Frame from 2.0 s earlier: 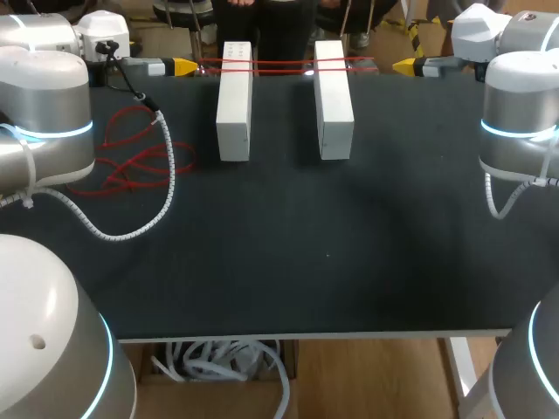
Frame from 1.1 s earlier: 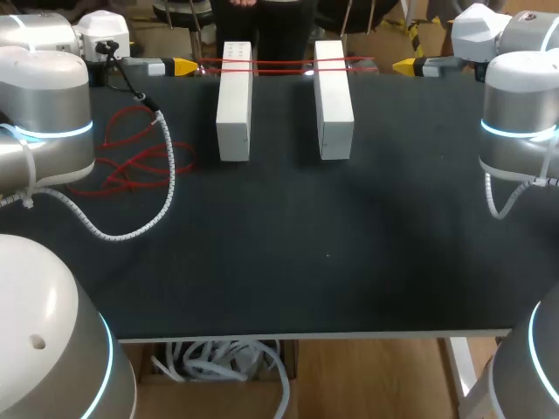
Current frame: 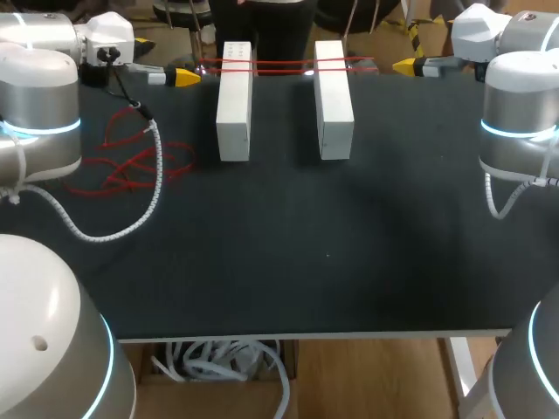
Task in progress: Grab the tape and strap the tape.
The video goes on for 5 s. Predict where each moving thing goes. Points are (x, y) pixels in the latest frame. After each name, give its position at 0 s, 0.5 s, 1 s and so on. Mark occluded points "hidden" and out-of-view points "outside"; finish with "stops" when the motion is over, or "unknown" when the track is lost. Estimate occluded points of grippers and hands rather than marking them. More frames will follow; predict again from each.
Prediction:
robot's left gripper: (174, 59) (183, 55) (190, 66) (189, 66) (191, 67) (193, 68) (196, 68) (198, 69) (200, 64) (202, 65) (207, 56)

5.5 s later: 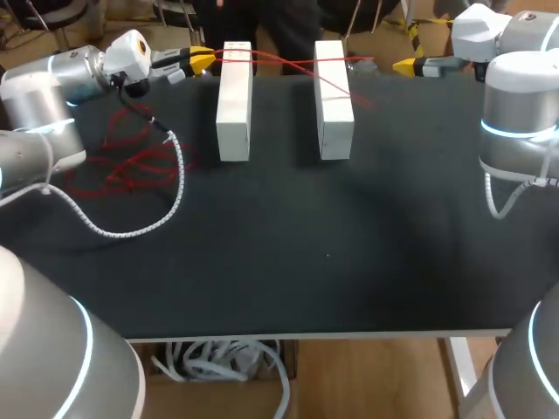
red cable tie: (293, 69) (299, 60) (314, 45) (324, 52) (326, 46) stops
robot's left gripper: (208, 54) (211, 50) (227, 36) (232, 38) stops
robot's right gripper: (423, 45) (423, 45) (423, 45) (423, 45) (423, 45) (423, 45) (436, 34) (440, 57) (437, 63) (439, 66) (427, 66)

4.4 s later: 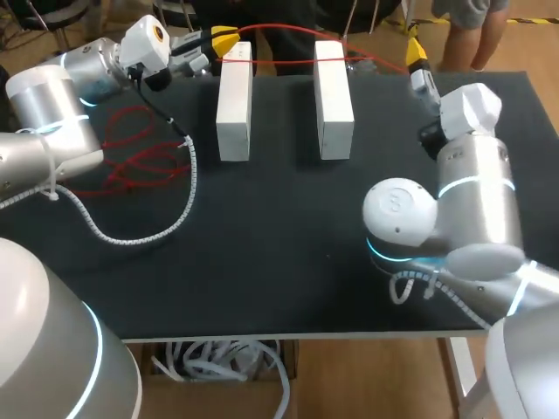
robot's right gripper: (440, 66) (427, 67) (429, 62) (416, 53) (414, 61) (414, 58) (413, 57) (411, 60) stops

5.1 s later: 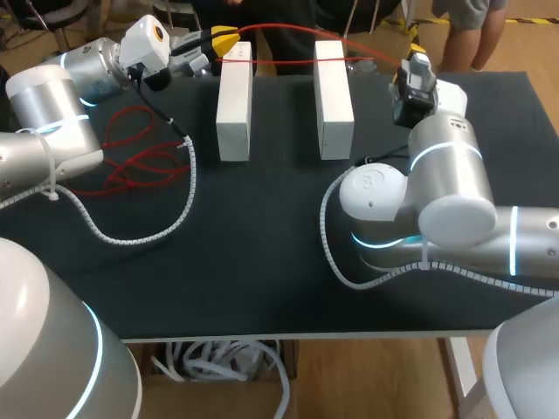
robot's left gripper: (231, 34) (231, 34) (232, 34) (233, 37) (235, 30) (234, 21) (248, 8) stops
robot's right gripper: (408, 61) (410, 62) (411, 56) (413, 49) (411, 47) (409, 48) (409, 48) (409, 48) (408, 45) (399, 41) (396, 41)

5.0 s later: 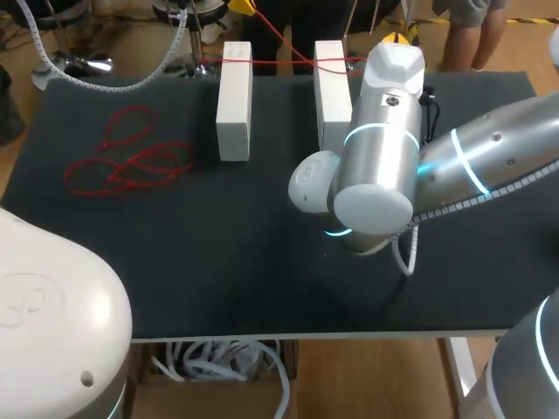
red cable tie: (324, 43) (315, 38) (308, 35) (306, 35) (306, 29) (307, 20) (305, 21) (299, 23) stops
robot's right gripper: (396, 41) (369, 25) (350, 18) (349, 21) (334, 1) outside outside outside (289, 5) (290, 0) outside

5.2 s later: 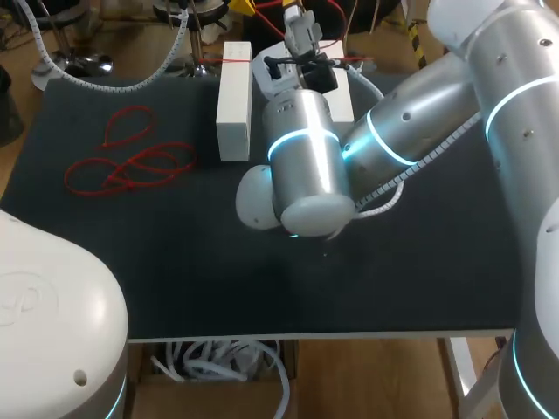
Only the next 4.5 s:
red cable tie: (297, 21) (297, 21) (296, 21) (296, 21) (295, 22) (293, 22) (291, 21) (289, 20) (281, 21) (276, 22)
robot's left gripper: (249, 5) (249, 5) (249, 5) (249, 5) (249, 5) (249, 5) (248, 5) (249, 5) (249, 5) (203, 32)
robot's right gripper: outside (292, 0) (294, 1) (290, 1) (286, 2) (279, 1) (267, 7) (258, 7) (283, 18) (298, 26)

